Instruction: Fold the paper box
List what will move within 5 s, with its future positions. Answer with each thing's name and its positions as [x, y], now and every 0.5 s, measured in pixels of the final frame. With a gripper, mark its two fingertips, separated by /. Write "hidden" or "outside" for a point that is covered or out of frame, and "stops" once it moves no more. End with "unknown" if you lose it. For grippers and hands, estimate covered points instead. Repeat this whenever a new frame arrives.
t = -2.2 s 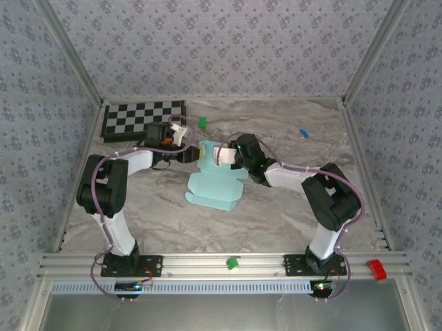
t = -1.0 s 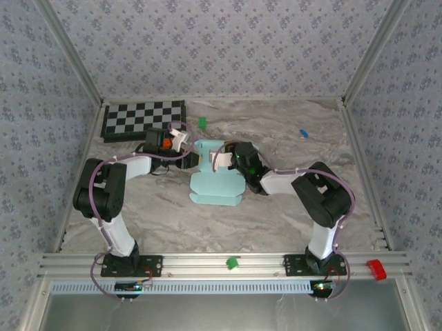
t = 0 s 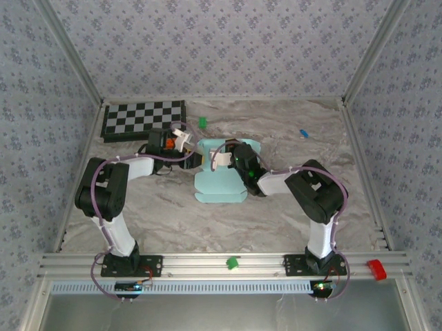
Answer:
robot's left gripper: [198, 155]/[205, 158] [198, 156]/[204, 159] [197, 154]/[202, 156] [200, 157]/[206, 160] [200, 156]/[208, 159] [200, 154]/[209, 157] [196, 152]/[205, 154] [196, 150]/[206, 153] [177, 145]/[190, 148] [172, 141]/[182, 138] [185, 146]/[194, 143]

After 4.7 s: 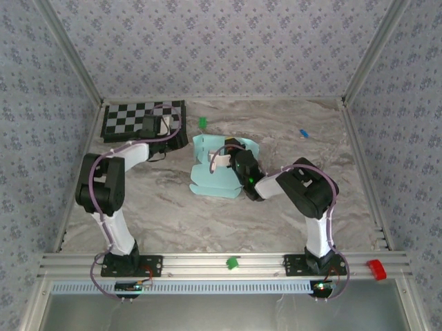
light blue paper box: [221, 165] [218, 169] [218, 170] [216, 174] [214, 182] [215, 182] [215, 182] [215, 182] [216, 181] [220, 179] [223, 164]
robot's left gripper: [177, 143]/[186, 140] [185, 147]/[194, 144] [184, 147]/[192, 144] [183, 149]/[192, 146] [178, 147]/[187, 144] [188, 169]/[195, 168] [193, 187]/[194, 187] [194, 194]/[194, 194] [194, 194]/[194, 194] [193, 193]/[196, 192] [174, 175]/[183, 172]
robot's right gripper: [227, 139]/[227, 138] [226, 143]/[226, 143] [227, 143]/[227, 143] [227, 147]/[227, 147] [232, 143]/[232, 143] [234, 134]/[240, 123] [232, 146]/[240, 139] [231, 150]/[238, 144] [232, 154]/[237, 150] [237, 153]/[237, 153] [239, 132]/[239, 132]

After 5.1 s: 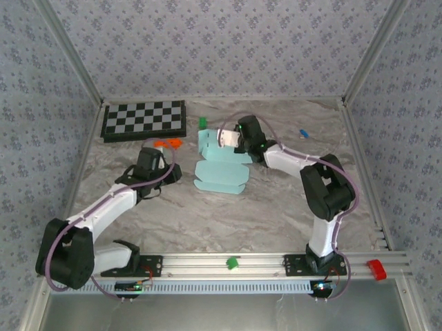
light blue paper box: [224, 161] [222, 159] [222, 160] [222, 161] [222, 163] [222, 163] [220, 161] [217, 166] [213, 168] stops
robot's left gripper: [169, 173]/[178, 171] [171, 156]/[180, 154] [181, 147]/[190, 148] [188, 145]/[196, 148] [196, 147]/[203, 150] [201, 148]/[207, 150] [202, 144]/[205, 145] [200, 147]/[202, 148] [192, 152]/[193, 152] [189, 157]/[190, 157] [189, 158]/[191, 158]
robot's right gripper: [236, 133]/[236, 133] [228, 135]/[228, 135] [228, 136]/[228, 135] [229, 138]/[229, 137] [230, 138]/[230, 138] [230, 138]/[230, 138] [229, 138]/[229, 138] [225, 140]/[232, 126] [247, 134]/[259, 127] [242, 141]/[244, 140] [237, 148]/[238, 147]

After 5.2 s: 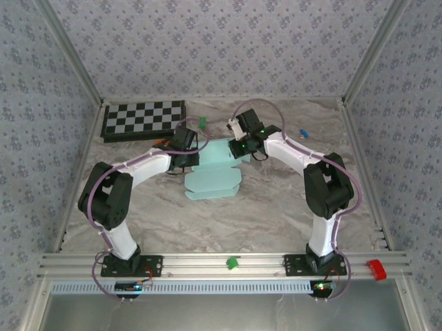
robot's right gripper: [234, 149]/[235, 149] [234, 149]/[235, 149] [245, 155]/[246, 155] [243, 156]/[244, 156] [234, 153]/[235, 153] [232, 154]/[234, 153] [247, 142]/[253, 140] [258, 148]/[266, 148] [247, 151]/[254, 150] [240, 155]/[247, 153] [240, 156]/[246, 154]

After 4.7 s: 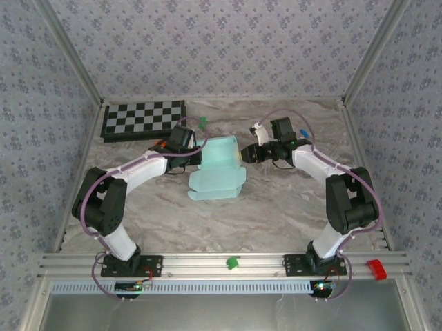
light blue paper box: [217, 168] [217, 168] [218, 169] [219, 168] [220, 168] [222, 168] [224, 167] stops
robot's right gripper: [241, 155]/[247, 153] [238, 156]/[245, 153] [236, 157]/[242, 154] [233, 157]/[240, 154] [234, 157]/[240, 154] [237, 155]/[242, 152] [241, 149]/[245, 148] stops

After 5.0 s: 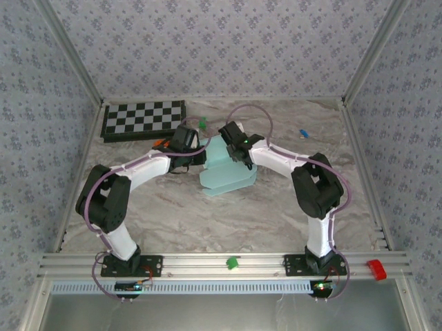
robot's left gripper: [202, 156]/[203, 156] [200, 157]/[201, 157] [200, 159]/[201, 158] [201, 162]/[202, 161] [207, 181]/[207, 180] [211, 186]/[211, 185] stops
robot's right gripper: [242, 149]/[247, 147] [237, 151]/[247, 147] [234, 146]/[246, 142] [257, 133]/[274, 132] [276, 141]/[292, 143] [258, 154]/[271, 157] [242, 157]/[253, 161] [242, 162]/[250, 165] [247, 163]/[249, 164] [247, 163]/[252, 165] [245, 164]/[252, 167]

